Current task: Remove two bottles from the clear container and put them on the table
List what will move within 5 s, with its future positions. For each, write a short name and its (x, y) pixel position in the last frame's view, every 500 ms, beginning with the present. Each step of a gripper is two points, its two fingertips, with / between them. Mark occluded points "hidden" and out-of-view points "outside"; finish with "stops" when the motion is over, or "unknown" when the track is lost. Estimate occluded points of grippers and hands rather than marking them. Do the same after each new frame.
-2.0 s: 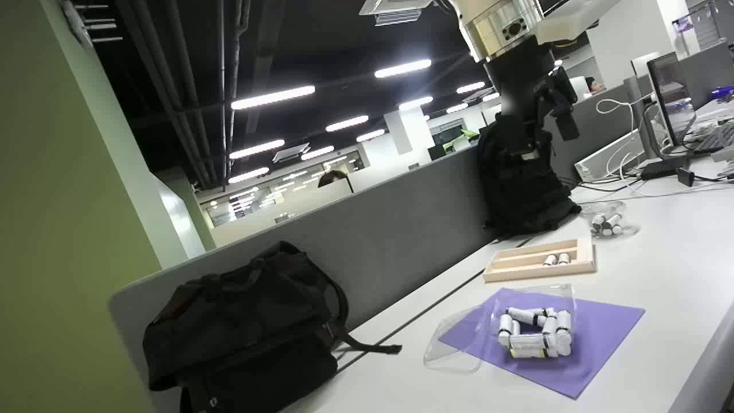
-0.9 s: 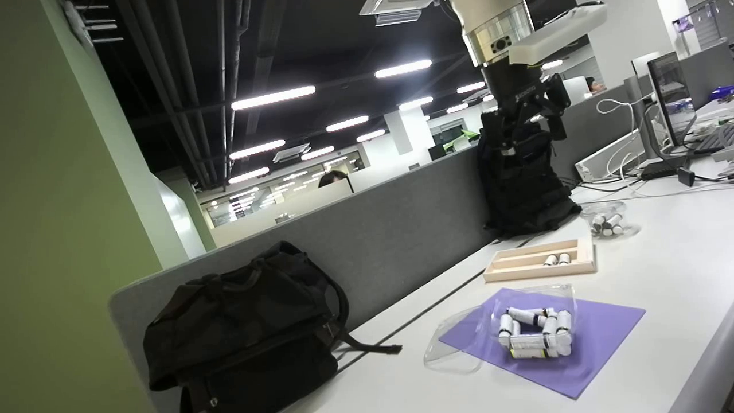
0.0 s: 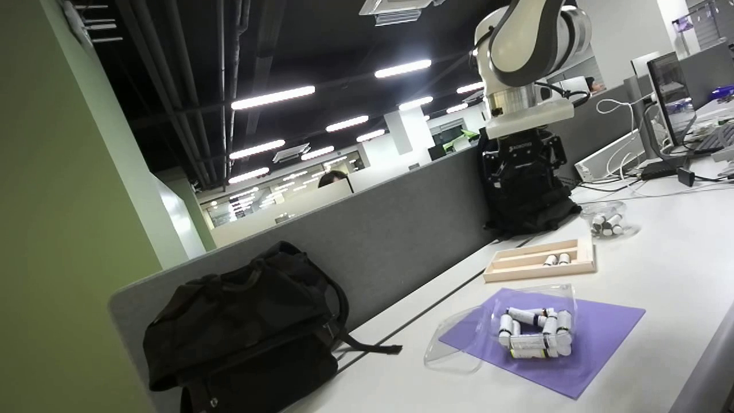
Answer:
small white bottle: (523, 315) (523, 315) (523, 315) (523, 315) (523, 315) (528, 316) (535, 317) stops
small white bottle: (505, 329) (505, 329) (505, 329) (505, 329) (505, 329) (511, 332) (520, 336) stops
small white bottle: (563, 326) (563, 326) (563, 326) (563, 326) (563, 326) (568, 327) (575, 329) stops
small white bottle: (563, 342) (563, 342) (563, 342) (563, 342) (563, 342) (569, 343) (577, 346) stops
small white bottle: (532, 341) (532, 341) (532, 341) (532, 341) (532, 341) (538, 342) (545, 344) stops
small white bottle: (533, 352) (533, 352) (533, 352) (533, 352) (533, 352) (539, 354) (547, 357) stops
gripper: (549, 187)/(505, 196) (547, 191)/(503, 200) (559, 241)/(514, 250) (557, 283)/(511, 289) (553, 311)/(507, 315) (555, 322)/(508, 326) (565, 316)/(521, 327) (564, 310)/(521, 321) (566, 308)/(520, 320) (580, 312)/(535, 326) (581, 314)/(538, 329)

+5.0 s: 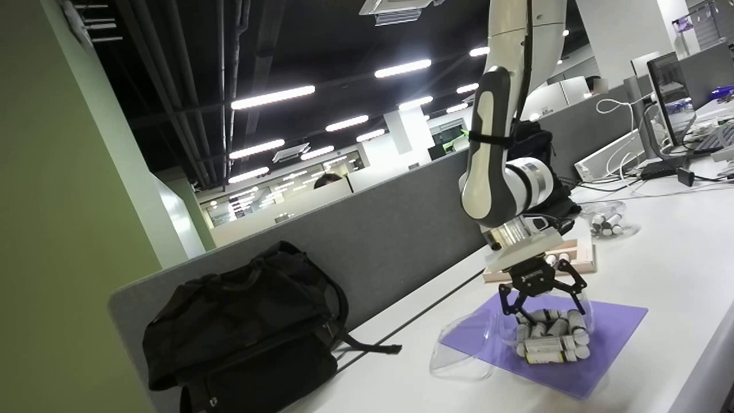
clear plastic container: (523, 334) (524, 332) (525, 331) (525, 329) (525, 329) (525, 329) (526, 329) (526, 329) (527, 329) (530, 326) (538, 324)
small white bottle: (557, 329) (558, 328) (561, 328) (564, 328) (564, 327) (564, 327) (564, 327) (564, 326) (565, 326) (569, 324) (575, 323)
small white bottle: (538, 332) (542, 328) (545, 328) (549, 327) (549, 327) (549, 327) (549, 327) (549, 327) (550, 325) (556, 322) (562, 320)
small white bottle: (538, 317) (541, 310) (540, 308) (538, 306) (538, 305) (538, 304) (539, 304) (540, 304) (542, 304) (551, 303) (556, 301)
small white bottle: (523, 336) (524, 334) (528, 332) (532, 330) (533, 329) (533, 329) (533, 329) (533, 329) (531, 329) (533, 330) (538, 328)
gripper: (581, 314)/(538, 329) (582, 318)/(547, 331) (579, 319)/(562, 327) (575, 319)/(569, 322) (567, 308)/(561, 311) (560, 290)/(550, 295) (582, 300)/(552, 314) (586, 306)/(544, 324) (579, 308)/(538, 324) (595, 314)/(554, 334) (585, 317)/(558, 330)

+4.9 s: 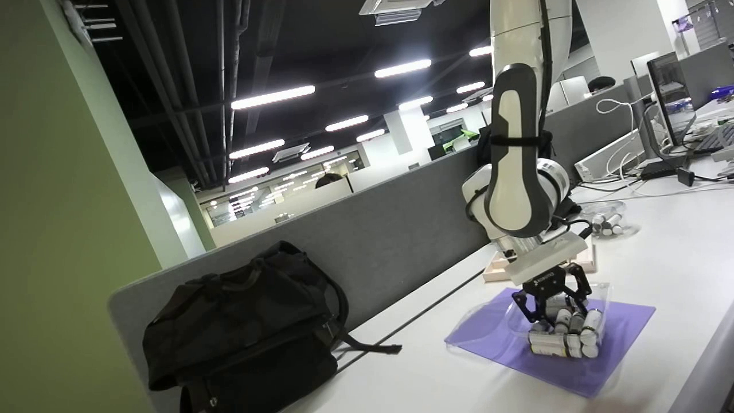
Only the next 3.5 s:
small white bottle: (576, 324) (572, 321) (560, 305) (538, 269) (566, 257) (594, 265) (612, 278) (618, 280)
small white bottle: (562, 321) (560, 313) (547, 296) (528, 263) (556, 252) (586, 257) (599, 268) (604, 275)
gripper: (587, 316)/(557, 331) (579, 318)/(563, 326) (565, 302)/(549, 309) (541, 266)/(525, 272) (569, 246)/(553, 251) (605, 261)/(588, 265) (619, 272)/(600, 277) (625, 268)/(588, 277)

